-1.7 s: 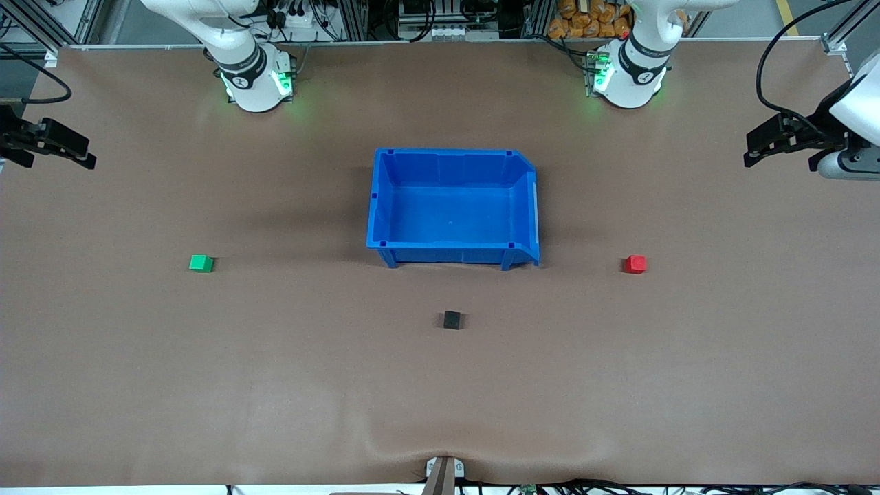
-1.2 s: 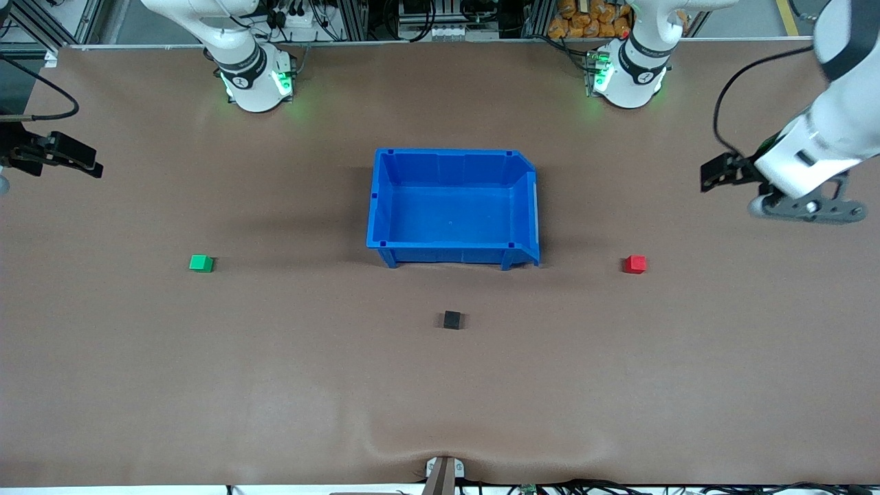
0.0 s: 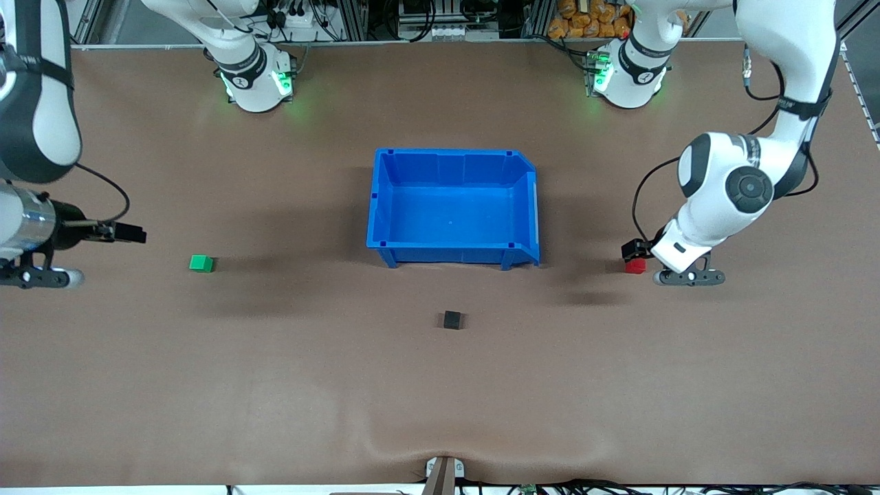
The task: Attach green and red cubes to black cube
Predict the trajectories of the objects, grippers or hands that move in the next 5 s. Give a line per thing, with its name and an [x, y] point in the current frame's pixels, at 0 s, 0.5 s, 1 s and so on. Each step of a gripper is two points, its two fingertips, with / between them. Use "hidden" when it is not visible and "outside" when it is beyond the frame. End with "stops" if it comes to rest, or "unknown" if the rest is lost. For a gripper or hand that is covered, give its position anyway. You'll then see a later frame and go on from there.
green cube: [201, 263] [201, 263] [201, 263] [201, 263] [201, 263] [202, 262] [207, 263] [216, 281] [238, 300] [260, 318] [299, 326]
red cube: [635, 264] [635, 264] [635, 264] [635, 264] [634, 269] [625, 283] [594, 304] [541, 314] [518, 320] [495, 326] [484, 324]
robot's left gripper: [630, 264]/[669, 263] [632, 272]/[668, 271] [626, 271]/[662, 271] [630, 271]/[651, 271] [634, 279]/[649, 278] [633, 291]/[648, 285] [594, 313]/[605, 302] [543, 322]/[549, 308] [523, 329]/[526, 313] [498, 333]/[499, 317] [484, 330]/[485, 315]
robot's right gripper: [98, 236]/[143, 238] [123, 260]/[165, 263] [145, 266]/[183, 270] [161, 268]/[197, 271] [184, 266]/[209, 268] [192, 264]/[206, 265] [197, 263]/[210, 266] [208, 278]/[220, 286] [219, 288]/[228, 299] [255, 312]/[261, 326] [292, 328]/[294, 344]

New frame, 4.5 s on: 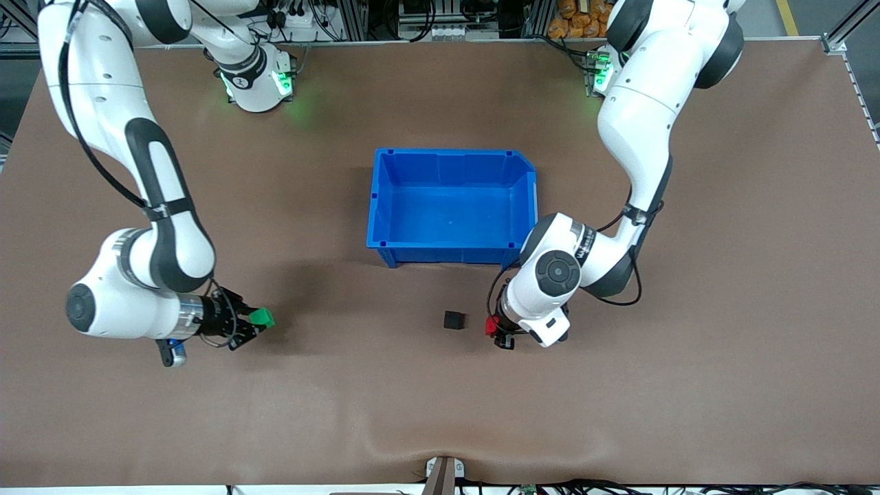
green cube: [261, 319] [300, 326] [339, 333] [381, 336] [405, 332] [420, 327] [432, 323] stops
red cube: [494, 326] [484, 324] [474, 322] [471, 323] [469, 325] stops
robot's left gripper: [497, 333]/[498, 317] [483, 330]/[484, 315] [476, 326]/[477, 311] [473, 330]/[474, 315] [471, 334]/[473, 315] [470, 340]/[475, 305] [515, 363]/[514, 322] [592, 378]/[595, 334] [648, 360]/[663, 318] [658, 316]/[686, 283] [668, 248]/[710, 227]
robot's right gripper: [257, 313]/[262, 327] [294, 329]/[296, 344] [343, 328]/[343, 344] [383, 328]/[381, 344] [407, 325]/[404, 341] [420, 318]/[417, 333] [435, 314]/[432, 329] [438, 314]/[433, 333] [424, 318]/[417, 353] [383, 331]/[377, 370] [360, 342]/[356, 381]

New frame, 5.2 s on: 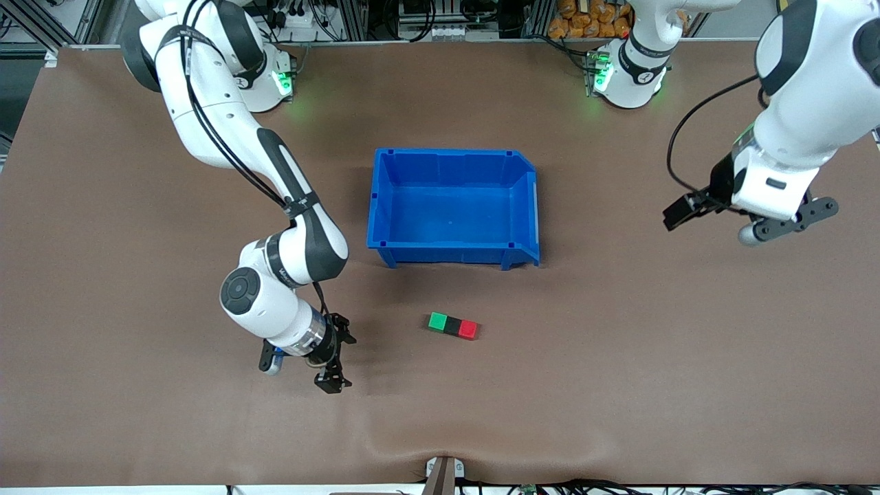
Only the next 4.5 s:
robot's left gripper: [674, 229]/[718, 212] [701, 205]/[753, 198] [741, 174]/[800, 178] [762, 147]/[826, 152] [760, 147]/[823, 150] [751, 162]/[812, 165] stops
robot's right gripper: [352, 344]/[348, 384] [312, 339]/[315, 380] [261, 325]/[272, 365] [201, 292]/[226, 324] [137, 261]/[172, 284] [71, 210]/[120, 220] [45, 160]/[103, 165] [65, 161]/[120, 165] [51, 165]/[107, 168] [47, 165]/[102, 168]

